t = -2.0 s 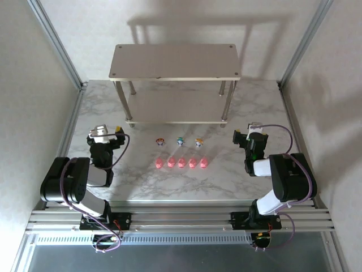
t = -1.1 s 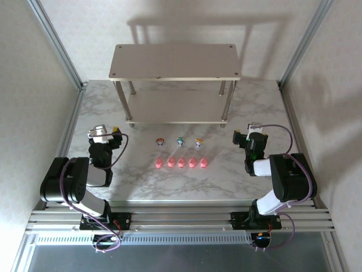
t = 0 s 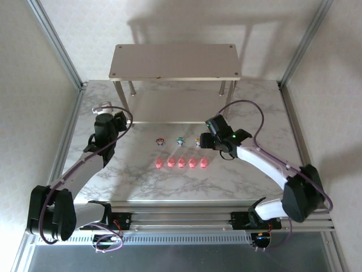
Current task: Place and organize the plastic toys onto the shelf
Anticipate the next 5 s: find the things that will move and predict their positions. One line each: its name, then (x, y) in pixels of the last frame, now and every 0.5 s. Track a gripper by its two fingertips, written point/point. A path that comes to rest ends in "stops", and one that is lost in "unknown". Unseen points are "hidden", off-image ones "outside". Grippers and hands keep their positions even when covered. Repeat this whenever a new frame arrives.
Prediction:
robot's right gripper: (205, 141)/(220, 142) (197, 141)/(210, 142) (194, 140)/(205, 142) (193, 141)/(205, 142) (193, 142)/(204, 143) (194, 141)/(203, 141) (196, 141)/(201, 141) (197, 139)/(202, 139) (200, 127)/(205, 126) (202, 115)/(206, 113) (200, 115)/(205, 113)

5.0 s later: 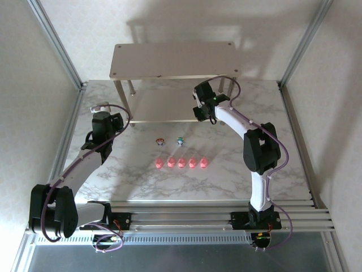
robot's right gripper: (200, 115)/(205, 113) (199, 114)/(203, 113) (198, 113)/(203, 111) (197, 113)/(204, 111) (194, 114)/(206, 110) (193, 114)/(207, 109) (195, 113)/(208, 109) (200, 116)/(215, 113) (194, 132)/(210, 130) (178, 144)/(193, 143) (174, 142)/(186, 141)

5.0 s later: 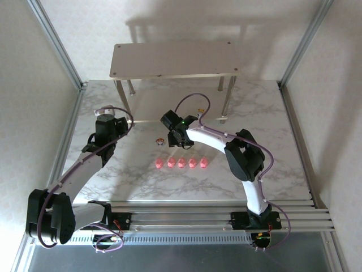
robot's right gripper: (174, 142)/(186, 141) (176, 141)/(186, 140) (178, 141)/(185, 140) (179, 141)/(183, 140) (176, 131)/(180, 129) (176, 116)/(180, 114) (179, 116)/(183, 113) stops

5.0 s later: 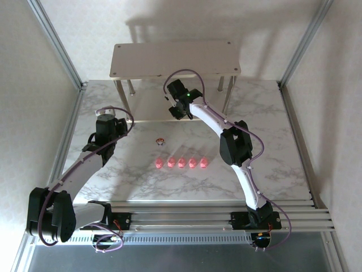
robot's left gripper: (111, 123)/(121, 120) (111, 123)/(120, 120) (111, 123)/(121, 120) (111, 123)/(121, 120) (111, 123)/(120, 120) (111, 123)/(120, 120) (111, 123)/(123, 120) (132, 124)/(144, 124) (157, 109)/(168, 111) (169, 104)/(179, 107) (171, 106)/(181, 108)
robot's right gripper: (178, 113)/(181, 111) (177, 113)/(182, 110) (177, 114)/(183, 110) (175, 114)/(184, 108) (177, 114)/(187, 112) (176, 111)/(185, 110) (177, 116)/(188, 115) (188, 109)/(201, 108) (208, 113)/(224, 113) (216, 114)/(232, 115) (216, 113)/(232, 114)

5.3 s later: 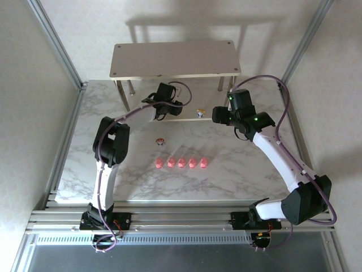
robot's left gripper: (174, 105)/(180, 107) (176, 106)/(180, 107) (173, 103)/(177, 103) (173, 98)/(176, 97) (173, 101)/(175, 100) (172, 106)/(174, 105) (175, 110)/(178, 110) (185, 141)/(189, 142) (185, 138)/(189, 139) (185, 142)/(190, 143) (185, 141)/(194, 143)
robot's right gripper: (217, 113)/(233, 115) (216, 114)/(231, 115) (209, 124)/(220, 123) (173, 140)/(182, 131) (168, 126)/(176, 120) (166, 118)/(174, 113) (177, 116)/(189, 110) (215, 127)/(228, 125) (215, 136)/(228, 134) (217, 139)/(229, 137) (217, 138)/(230, 136)

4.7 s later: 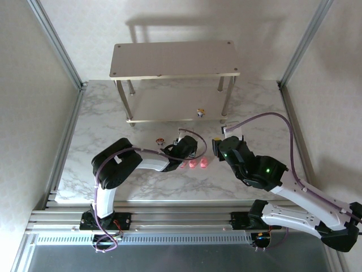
robot's left gripper: (185, 140)/(194, 142) (184, 133)/(193, 134) (149, 111)/(158, 110) (137, 114)/(145, 113) (132, 114)/(140, 112) (128, 114)/(137, 112) (127, 114)/(135, 113) stops
robot's right gripper: (217, 139)/(230, 136) (218, 138)/(232, 136) (196, 146)/(206, 145) (185, 149)/(191, 149) (186, 135)/(192, 136) (187, 139)/(193, 139) (186, 140)/(193, 140) (187, 140)/(193, 140) (185, 141)/(192, 141) (185, 142)/(192, 143) (187, 143)/(191, 143)

